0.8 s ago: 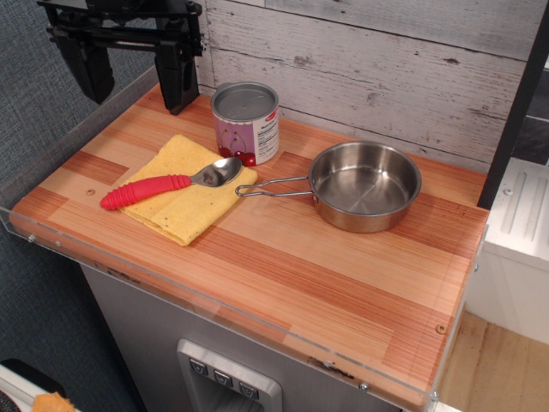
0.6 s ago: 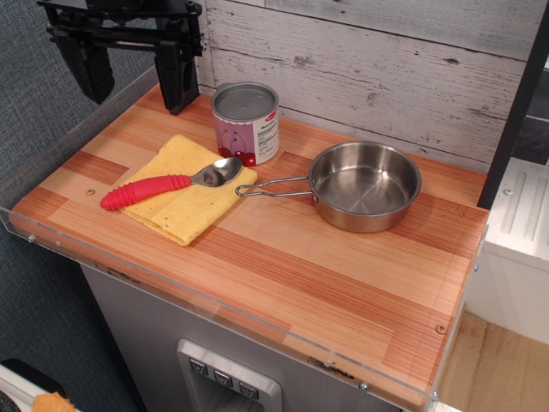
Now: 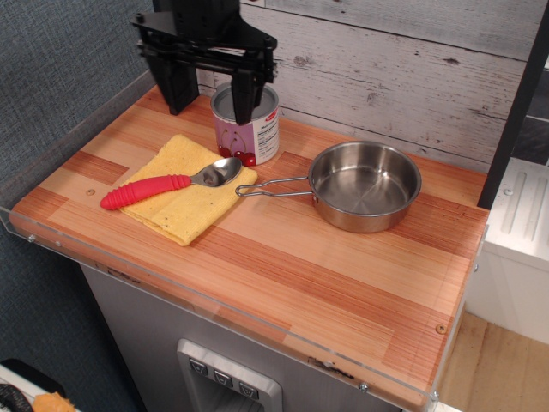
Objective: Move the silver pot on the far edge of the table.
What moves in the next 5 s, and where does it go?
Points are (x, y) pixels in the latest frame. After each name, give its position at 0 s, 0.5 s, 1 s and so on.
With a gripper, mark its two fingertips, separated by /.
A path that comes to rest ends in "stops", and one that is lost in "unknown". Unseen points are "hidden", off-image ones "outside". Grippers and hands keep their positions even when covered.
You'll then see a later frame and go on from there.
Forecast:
silver pot with wire handle: (359, 186) (359, 186) (360, 187) (360, 187) (361, 186) (363, 183) (353, 192) (341, 209) (325, 228) (311, 241) (300, 251)
black robot gripper: (174, 106)/(243, 122) (255, 118)/(307, 136) (279, 140)/(317, 153) (304, 161)/(327, 171) (317, 174)/(330, 180) (310, 175)/(322, 178) (295, 193)/(310, 192) (289, 226)/(304, 219) (289, 263)/(301, 251) (283, 289)/(295, 269) (274, 309)/(288, 279)

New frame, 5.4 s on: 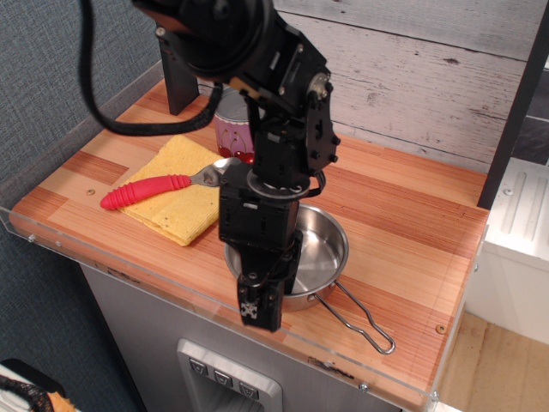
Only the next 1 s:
black robot gripper: (267, 325)/(283, 287) (266, 265)/(307, 227) (283, 201)/(348, 183)

